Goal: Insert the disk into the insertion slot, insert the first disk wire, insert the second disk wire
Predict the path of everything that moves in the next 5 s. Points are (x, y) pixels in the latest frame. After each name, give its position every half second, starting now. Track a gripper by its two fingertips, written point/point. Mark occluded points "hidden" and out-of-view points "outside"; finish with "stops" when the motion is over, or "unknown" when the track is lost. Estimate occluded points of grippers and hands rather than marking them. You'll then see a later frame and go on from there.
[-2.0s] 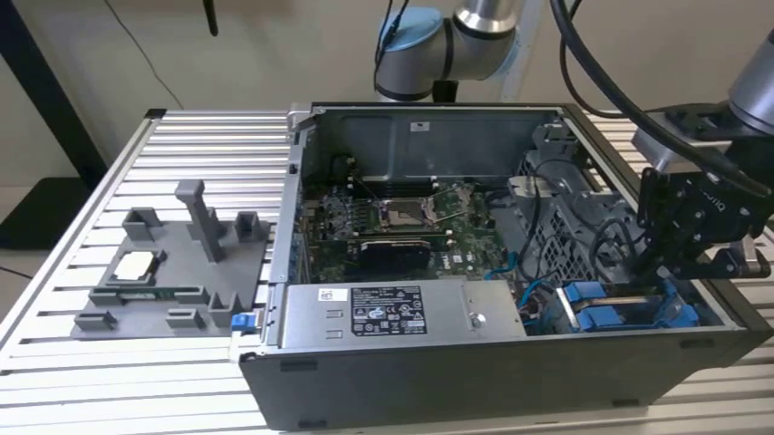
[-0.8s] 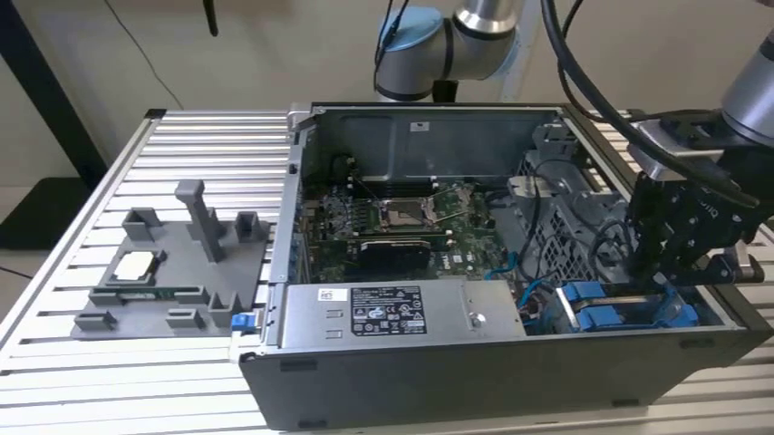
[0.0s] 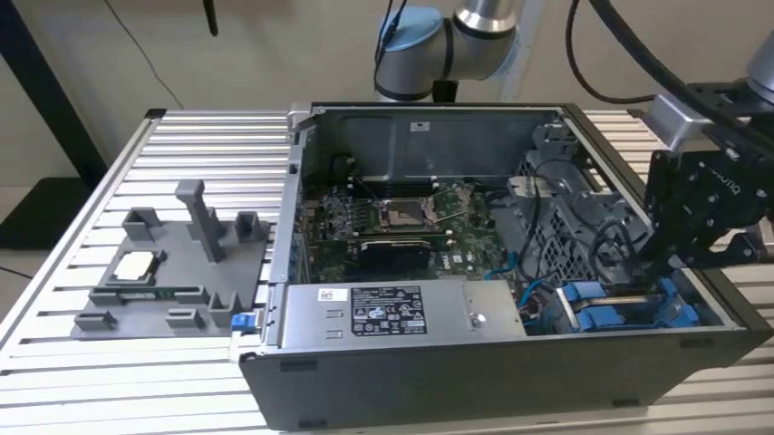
gripper: (649, 260)/(659, 274) (657, 249)/(667, 263) (661, 244)/(672, 257) (661, 243)/(672, 257) (662, 243)/(673, 257) (664, 240)/(675, 253) (666, 233)/(677, 247) (672, 230)/(683, 244) stops

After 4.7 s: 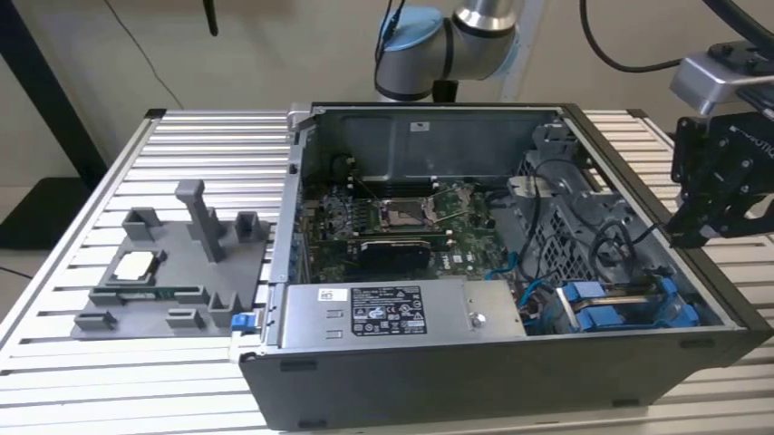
gripper: (678, 231)/(690, 244) (674, 225)/(684, 238) (678, 225)/(688, 239) (677, 229)/(688, 244) (671, 223)/(680, 238) (665, 218)/(674, 232) (667, 220)/(670, 227) stops

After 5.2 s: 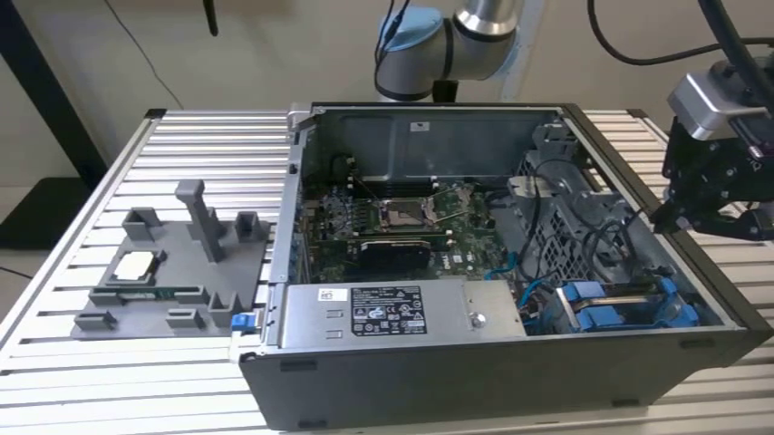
gripper: (662, 222)/(665, 227) (654, 224)/(657, 229) (646, 226)/(649, 232) (637, 229)/(640, 234) (628, 230)/(631, 236) (619, 237)/(622, 242) (615, 245)/(618, 250) (612, 249)/(615, 255) (612, 252)/(615, 257) (615, 256)/(619, 262) (620, 259)/(623, 265)

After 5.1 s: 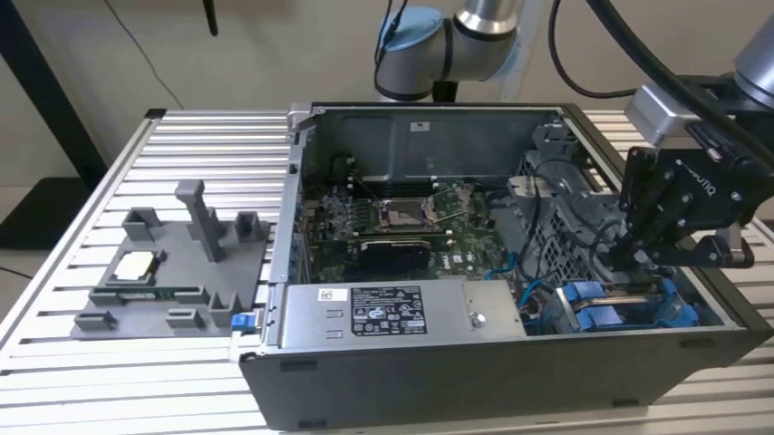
gripper: (620, 260)/(624, 265) (623, 263)/(626, 269) (624, 266)/(627, 271) (626, 267)/(629, 272) (626, 268)/(630, 274) (626, 270)/(629, 275) (625, 272)/(628, 277) stops

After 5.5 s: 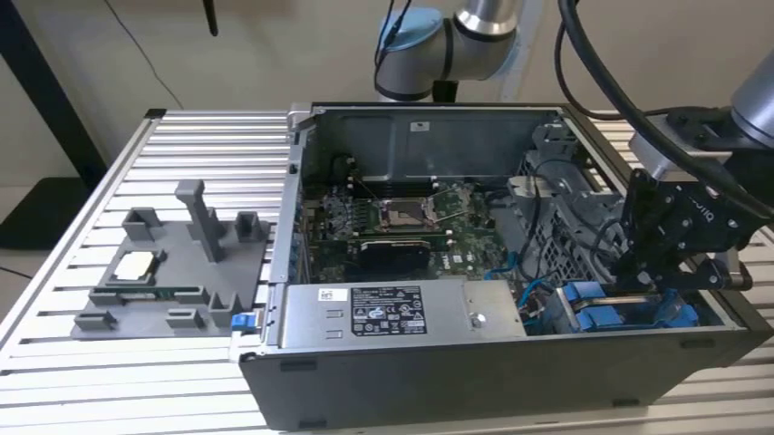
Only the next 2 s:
gripper: (622, 274)/(629, 286) (629, 263)/(636, 275) (640, 248)/(648, 260) (648, 235)/(657, 248) (655, 233)/(664, 246)

